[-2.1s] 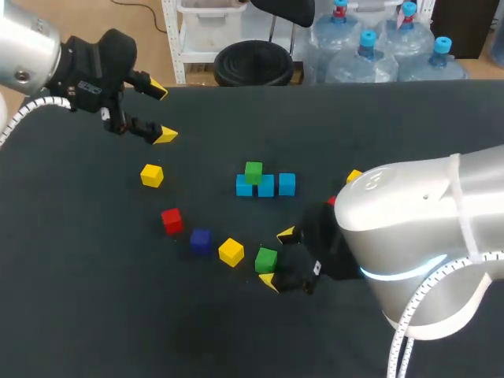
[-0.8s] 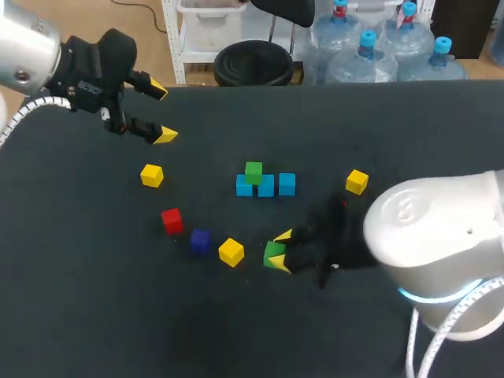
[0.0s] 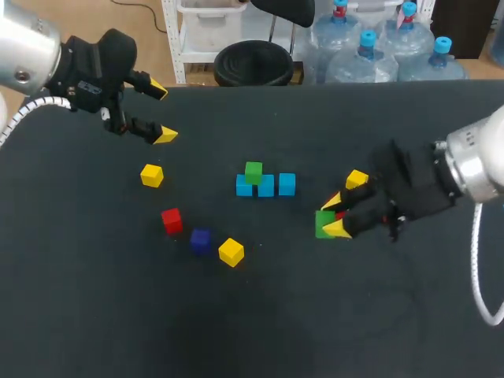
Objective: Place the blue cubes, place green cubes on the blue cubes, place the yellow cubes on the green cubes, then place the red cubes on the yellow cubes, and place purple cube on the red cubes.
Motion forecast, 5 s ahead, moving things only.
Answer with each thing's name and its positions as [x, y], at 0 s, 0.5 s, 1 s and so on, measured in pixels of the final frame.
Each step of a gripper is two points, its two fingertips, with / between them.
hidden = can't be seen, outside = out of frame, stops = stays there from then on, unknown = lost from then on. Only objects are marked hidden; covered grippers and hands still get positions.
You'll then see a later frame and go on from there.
green cube: [325, 224] [349, 206] [347, 189] [334, 180] [318, 174] [306, 171] [294, 169] [285, 170] [280, 169] stops
robot's right gripper: [326, 229]/[326, 214] [351, 210]/[348, 194] [350, 193]/[348, 178] [336, 183]/[334, 169] [320, 177]/[317, 163] [307, 174]/[305, 161] [294, 172]/[292, 159] [286, 174]/[284, 161] [281, 173]/[279, 161] stops

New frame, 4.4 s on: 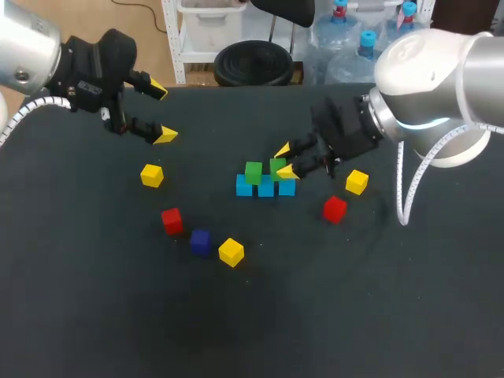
robot's right gripper: [280, 173]/[278, 161] [280, 175]/[278, 163] [278, 176]/[277, 164] [278, 176]/[277, 164] [278, 176]/[277, 164] [278, 175]/[277, 163] [278, 175]/[277, 163] [278, 176]/[277, 164] [278, 176]/[277, 164] [278, 179]/[276, 159] [281, 178]/[279, 148]

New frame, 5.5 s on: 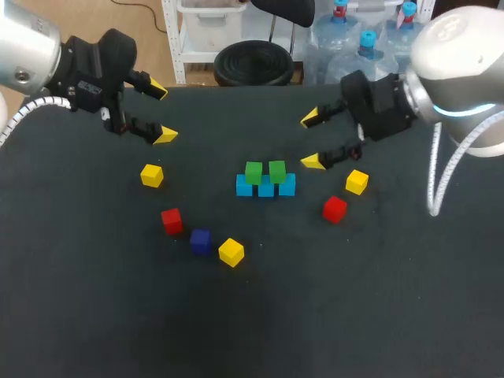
robot's left gripper: [163, 96]/[172, 134] [163, 96]/[172, 134] [163, 96]/[172, 134] [163, 96]/[172, 134] [163, 96]/[172, 134] [163, 96]/[172, 134] [182, 115]/[178, 158] [216, 143]/[197, 184] [236, 180]/[214, 221] [245, 212]/[225, 254] [242, 225]/[222, 267]
robot's right gripper: [304, 162]/[305, 125] [343, 161]/[345, 122] [372, 171]/[373, 130] [380, 182]/[386, 140] [374, 188]/[378, 145] stops

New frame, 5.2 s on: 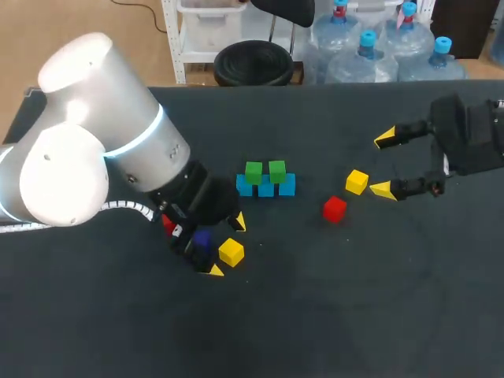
yellow cube: [232, 252] [232, 252] [232, 252] [234, 250] [232, 200] [234, 158] [253, 144] [266, 147] [267, 153] [267, 158] [266, 161]
robot's left gripper: [241, 230]/[220, 271] [240, 228]/[218, 263] [240, 234]/[224, 258] [238, 239]/[230, 252] [237, 187]/[233, 201] [232, 141]/[230, 155] [253, 129]/[253, 141] [266, 136]/[265, 147] [266, 143]/[266, 155] [266, 148]/[267, 159] [265, 150]/[265, 161]

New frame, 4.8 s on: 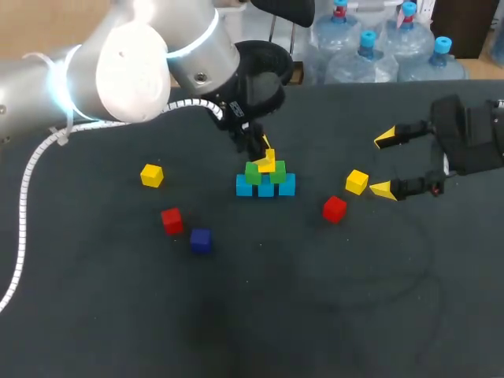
robot's left gripper: [265, 150]/[265, 161] [264, 150]/[265, 161] [265, 149]/[266, 161] [265, 149]/[265, 160] [265, 149]/[265, 160] [265, 149]/[265, 160] [264, 149]/[265, 160] [264, 149]/[264, 160] [265, 149]/[265, 161] [264, 139]/[265, 172] [265, 128]/[266, 160]

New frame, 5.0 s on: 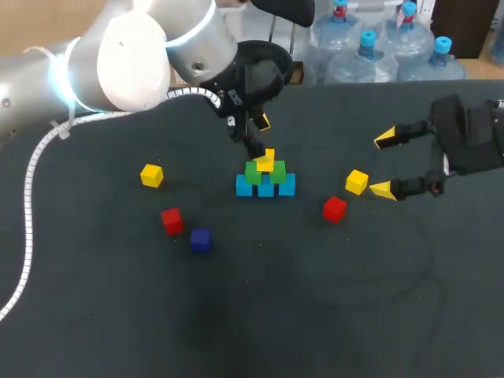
yellow cube: [152, 176] [152, 176] [152, 176] [152, 176] [152, 176] [152, 176] [152, 176] [152, 176] [153, 172] [159, 143] [183, 134]
robot's left gripper: [265, 128]/[266, 160] [253, 137]/[253, 144] [223, 131]/[223, 131] [180, 126]/[174, 153] [159, 145]/[144, 182] [155, 151]/[139, 187] [154, 154]/[139, 187] [154, 162]/[145, 182] [154, 164]/[149, 175] [157, 130]/[155, 142] [184, 115]/[182, 127]

